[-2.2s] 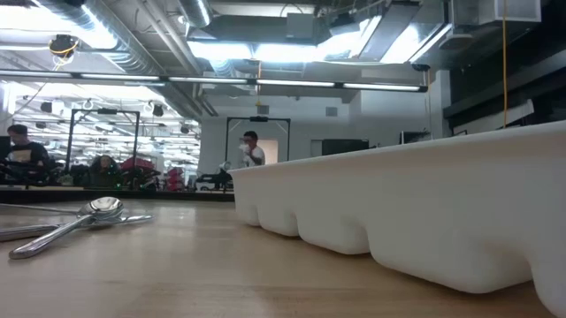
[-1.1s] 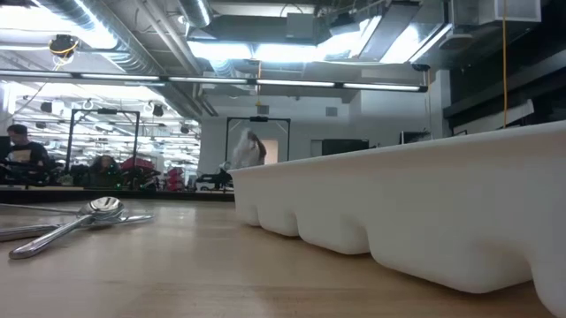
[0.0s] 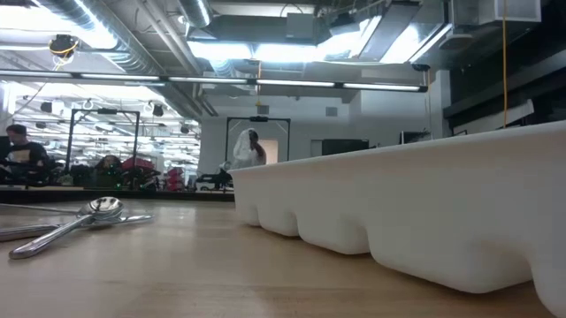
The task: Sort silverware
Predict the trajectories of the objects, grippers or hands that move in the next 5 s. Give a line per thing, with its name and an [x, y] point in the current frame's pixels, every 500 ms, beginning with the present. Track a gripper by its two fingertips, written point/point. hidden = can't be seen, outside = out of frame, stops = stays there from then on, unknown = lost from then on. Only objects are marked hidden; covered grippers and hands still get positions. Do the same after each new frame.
robot's left gripper: outside outside outside outside outside outside outside outside outside outside [427, 23]/[427, 23]

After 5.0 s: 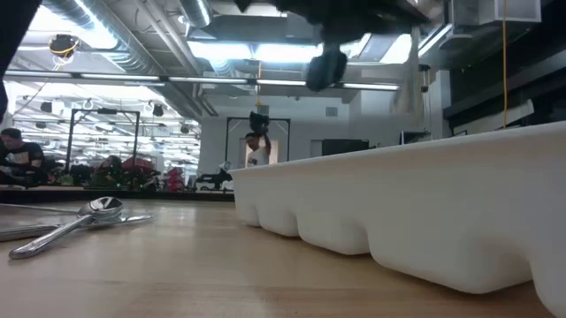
silver spoon: [417, 46] [439, 98] [447, 111] hidden hidden hidden hidden hidden hidden hidden hidden
silver spoon: [71, 225] [71, 225] [71, 225] [71, 225] [71, 225] [71, 225] [71, 225] [71, 225] [73, 226] [78, 227] [116, 202]
robot's left gripper: [427, 23]/[427, 23] [432, 101]/[433, 99] [442, 133]/[453, 123] [380, 112]/[398, 85] [81, 57]/[86, 40] outside [35, 150]/[65, 145] [70, 203]/[97, 197] [89, 204]/[116, 197] [80, 233]/[109, 227] [93, 232]/[95, 232]

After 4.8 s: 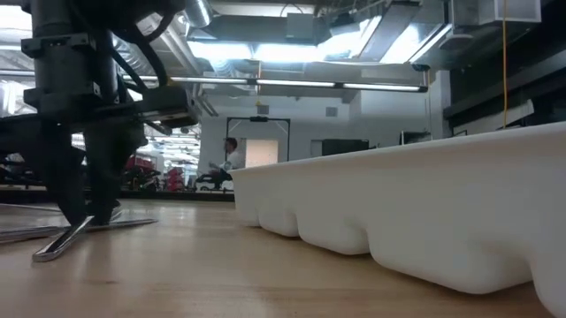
silver spoon: [80, 227] [170, 164] [259, 101] [348, 38] [402, 84] [409, 133] hidden hidden hidden hidden hidden
robot's left gripper: [81, 234]/[100, 231] [100, 231]/[101, 231] [131, 174]/[132, 174] [348, 36]/[349, 35] [409, 79]/[409, 78] [424, 124]/[429, 119] [372, 106]/[389, 79] [83, 139]/[94, 126] [20, 219]/[36, 220] [31, 250]/[46, 251] [37, 249]/[42, 250]
robot's right gripper: outside [499, 1]/[486, 19] [495, 57]/[484, 72] [483, 81]/[473, 94] [485, 86]/[475, 99] stops

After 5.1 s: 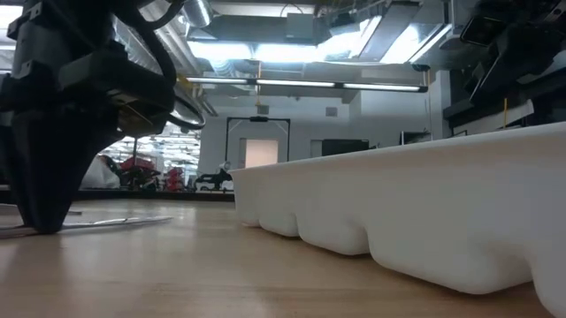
silver table knife: [71, 227] [84, 217] [79, 219] [69, 223] [65, 225] [65, 225] [65, 225] [68, 225] [76, 217] [71, 216] [65, 218]
robot's left gripper: [42, 242]/[46, 243] [64, 208]/[66, 208] [60, 219]/[63, 219] [9, 218]/[11, 218] [40, 217]/[59, 215] [39, 217]/[57, 216] [33, 245]/[49, 248] [36, 248]/[40, 249] [57, 222]/[63, 222] [61, 202]/[66, 201] [93, 148]/[95, 146]

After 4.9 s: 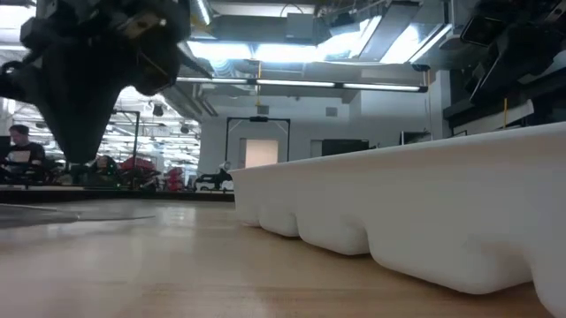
silver table knife: [64, 217] [71, 221] [74, 224] [65, 223] [73, 223] [77, 223] [88, 226] [96, 227] stops
robot's left gripper: [80, 163]/[84, 162] [83, 156]/[85, 154] [63, 219]/[69, 221] [52, 222]/[56, 227] [27, 251]/[28, 255] [37, 242]/[38, 243] [77, 222]/[77, 222] [79, 221]/[82, 222] [67, 221]/[66, 223] [74, 228]/[67, 230] [59, 254]/[55, 257]
robot's right gripper: [487, 89]/[476, 101] [487, 89]/[476, 101] [488, 88]/[477, 101] [488, 88]/[477, 101] [487, 88]/[477, 101] [487, 88]/[476, 101] [487, 89]/[477, 101] [487, 89]/[477, 101] [483, 82]/[472, 95] [474, 41]/[462, 57] [455, 19]/[444, 36]

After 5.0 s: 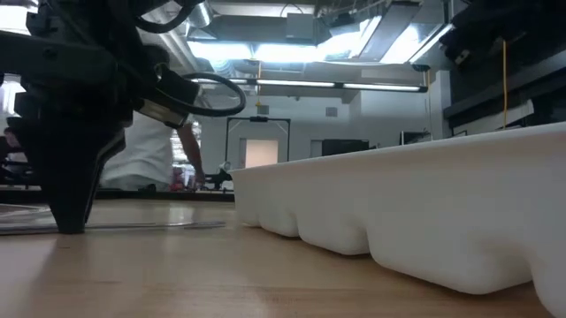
silver table knife: [100, 228] [100, 228] [100, 228] [102, 228] [101, 228] [91, 226] [87, 226] stops
robot's left gripper: [59, 254]/[55, 257] [60, 254]/[58, 255] [67, 239]/[65, 240] [70, 234]/[68, 235] [77, 222]/[76, 222] [81, 203]/[81, 203] [68, 216]/[73, 217] [66, 244]/[74, 247] [55, 248]/[56, 248] [68, 231]/[69, 232] [69, 228]/[71, 229]
robot's right gripper: [455, 19]/[444, 36] [447, 39]/[437, 55] [448, 40]/[438, 56] [449, 40]/[438, 56] [449, 40]/[438, 56] [450, 42]/[439, 57] stops

